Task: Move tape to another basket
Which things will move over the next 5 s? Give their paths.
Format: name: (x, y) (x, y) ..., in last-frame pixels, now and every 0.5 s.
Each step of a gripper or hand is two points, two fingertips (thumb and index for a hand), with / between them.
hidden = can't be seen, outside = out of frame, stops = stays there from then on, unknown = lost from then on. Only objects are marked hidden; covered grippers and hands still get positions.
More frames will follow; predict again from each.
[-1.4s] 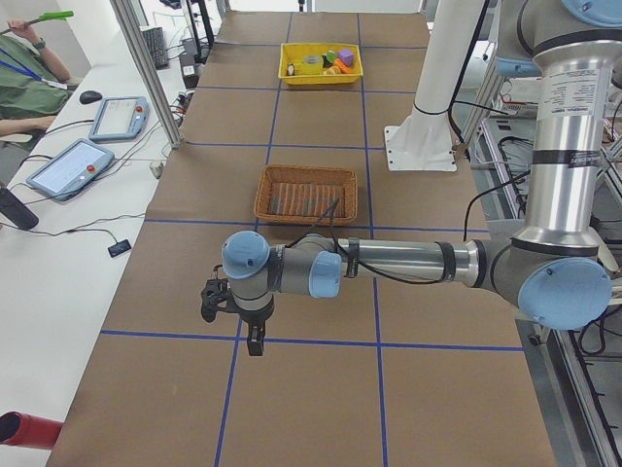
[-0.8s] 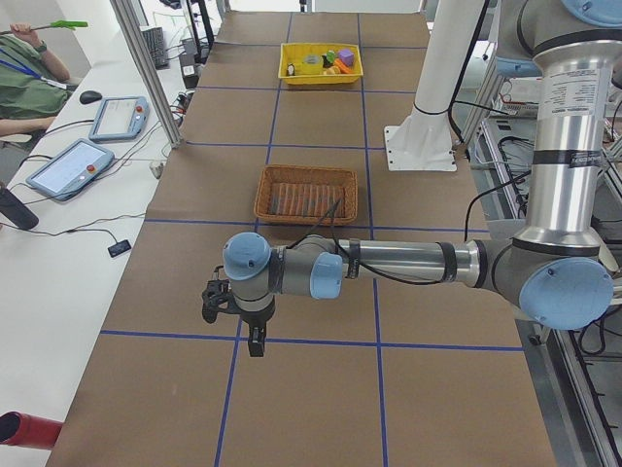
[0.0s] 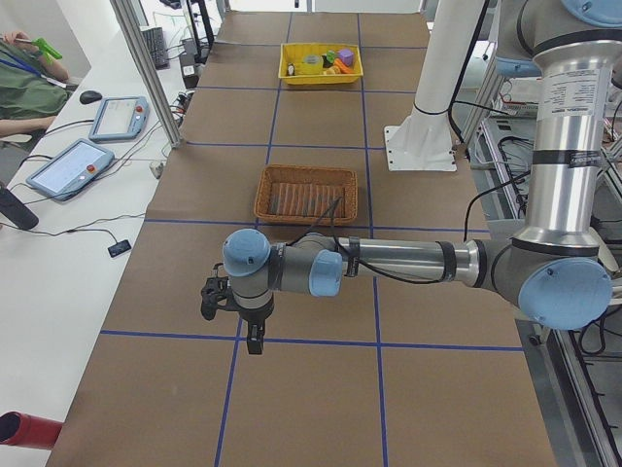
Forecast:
yellow tape roll: (311, 64) (311, 64) (311, 64) (311, 64) (311, 64) (311, 64) (308, 62) (301, 56) (295, 50) (306, 58) (317, 66)
reacher stick with green claw: (29, 43) (33, 43) (36, 43) (39, 43) (40, 42) stops
person's hand: (22, 39)/(17, 42) (28, 39)/(26, 39) (34, 38)/(35, 37) (39, 38)/(42, 35) (39, 38)/(43, 35) (40, 38)/(43, 36) (39, 38)/(43, 36) (38, 37)/(42, 37) (37, 37)/(41, 37) (36, 36)/(38, 37) (35, 34)/(35, 37)
robot's left gripper: (258, 348)/(262, 313) (259, 342)/(264, 309) (249, 336)/(256, 302) (249, 336)/(256, 302) (249, 336)/(256, 302) (249, 335)/(256, 302) (249, 333)/(257, 299) (245, 327)/(253, 294) (223, 288)/(231, 258) (224, 241)/(227, 211) (259, 185)/(253, 157)
robot's right gripper: (297, 11)/(297, 4) (295, 23)/(291, 17) (304, 43)/(299, 37) (312, 56)/(305, 49) (314, 60)/(307, 53) (314, 62)/(307, 55) (312, 62)/(310, 61) (309, 54)/(307, 53) (293, 46)/(292, 46) (292, 61)/(292, 62) (309, 76)/(309, 78)

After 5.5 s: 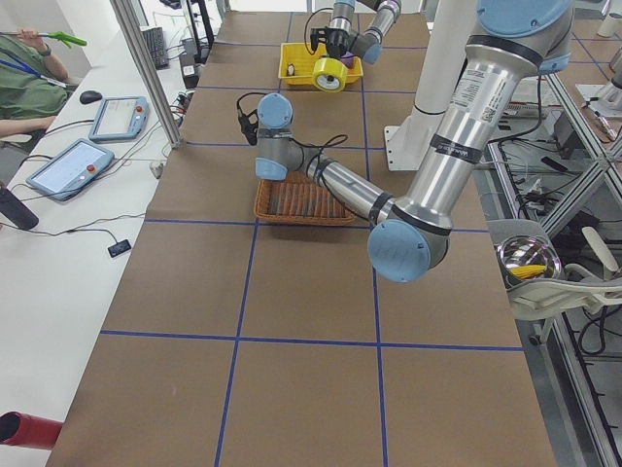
yellow tape roll: (329, 75) (335, 75) (341, 75) (341, 69) (341, 66) (342, 66) (343, 67) (344, 67) stops
robot's left gripper: (284, 134)/(273, 108) (298, 103)/(288, 76) (305, 94)/(296, 66) (318, 88)/(309, 62) (327, 81)/(318, 55) (335, 74)/(325, 49) (341, 73)/(330, 49) (342, 69)/(333, 50) (341, 67)/(334, 52) (340, 64)/(336, 54) (340, 63)/(337, 57)
robot's right gripper: (329, 81)/(329, 84) (337, 82)/(337, 85) (340, 81)/(340, 84) (341, 75)/(340, 80) (337, 74)/(337, 78) (338, 75)/(337, 79) (340, 76)/(340, 81) (340, 77)/(340, 81) (341, 77)/(341, 81) (342, 74)/(342, 79) (343, 70)/(342, 86)

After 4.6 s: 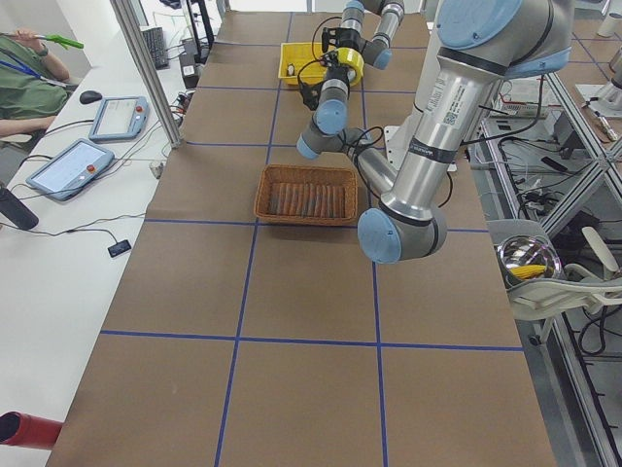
yellow tape roll: (346, 67) (347, 72) (348, 76) hidden hidden hidden (284, 174) (300, 185) (303, 187) (307, 189) (311, 192)
person's hand: (33, 35)/(29, 39) (33, 39)/(29, 43) (33, 42)/(29, 47) (35, 44)/(32, 48) (38, 44)/(35, 48) (39, 41)/(36, 45) (40, 38)/(37, 42) (43, 35)/(40, 39) (43, 38)/(41, 42) (44, 40)/(42, 45) (45, 43)/(43, 48)
robot's left gripper: (340, 64)/(336, 54) (340, 63)/(337, 57) (341, 67)/(338, 61) (324, 75)/(322, 69) (296, 108)/(295, 101) (283, 143)/(284, 136) (284, 169)/(284, 164) (301, 176)/(302, 171) (309, 181)/(310, 172) (305, 179)/(312, 164) (271, 205)/(283, 188)
robot's right gripper: (342, 73)/(342, 79) (343, 69)/(343, 88) (341, 69)/(340, 88) (314, 62)/(312, 76) (278, 52)/(274, 53) (269, 43)/(266, 36) (278, 34)/(272, 25) (288, 30)/(283, 22) (292, 28)/(289, 21) (294, 29)/(292, 21) (292, 23)/(289, 14)

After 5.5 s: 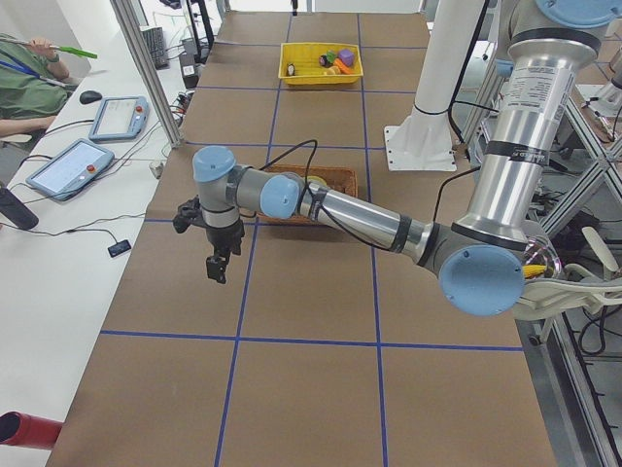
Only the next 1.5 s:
robot's left gripper: (223, 281)/(237, 256) (228, 335)/(241, 303) (253, 358)/(263, 324) (262, 355)/(271, 321)
robot's right gripper: (295, 18)/(293, 9) (308, 13)/(307, 5) (314, 13)/(313, 5) (314, 13)/(313, 6)

